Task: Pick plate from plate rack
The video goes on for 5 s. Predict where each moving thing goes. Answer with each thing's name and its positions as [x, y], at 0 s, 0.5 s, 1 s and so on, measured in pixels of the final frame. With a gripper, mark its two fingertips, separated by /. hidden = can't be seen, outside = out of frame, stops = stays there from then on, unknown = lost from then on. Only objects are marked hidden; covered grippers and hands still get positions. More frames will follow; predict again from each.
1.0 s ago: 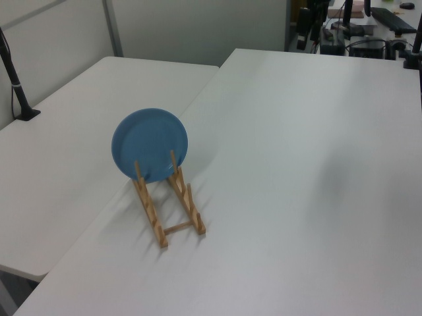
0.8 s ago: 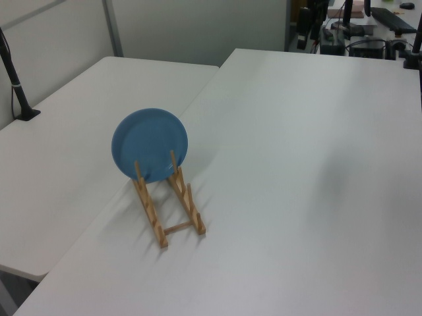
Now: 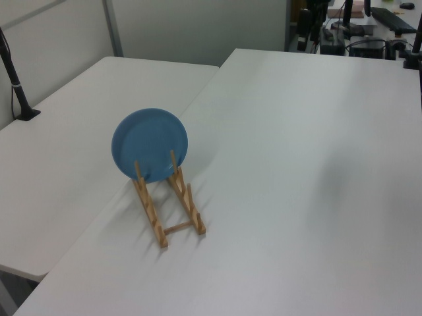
gripper: [313, 42]/[302, 51] [313, 42]/[302, 51] [313, 42]/[302, 51] [313, 42]/[302, 51] [314, 43]/[303, 52] [308, 48]/[302, 58] [269, 40]/[263, 51] [223, 55]/[214, 70] [194, 82]/[180, 96] [184, 101]/[172, 116] [179, 113]/[170, 126]

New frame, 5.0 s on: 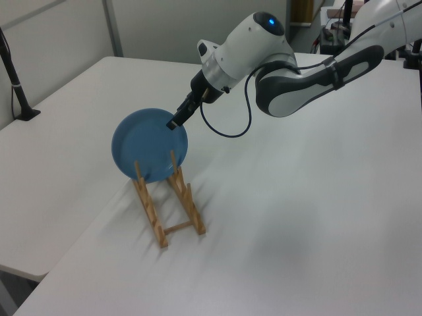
blue plate: [150, 145] [147, 142] [148, 143] [144, 104] [190, 81] [259, 84] [302, 106] [316, 130] [314, 144] stops
gripper: [180, 112]/[170, 126] [174, 119]/[172, 121] [173, 119]/[172, 121] [171, 82]/[171, 83] [213, 58]/[212, 59] [270, 53]/[269, 54] [308, 86]/[308, 86] [317, 111]/[317, 111] [317, 121]/[317, 122] [312, 101]/[310, 109] [307, 66]/[298, 76]

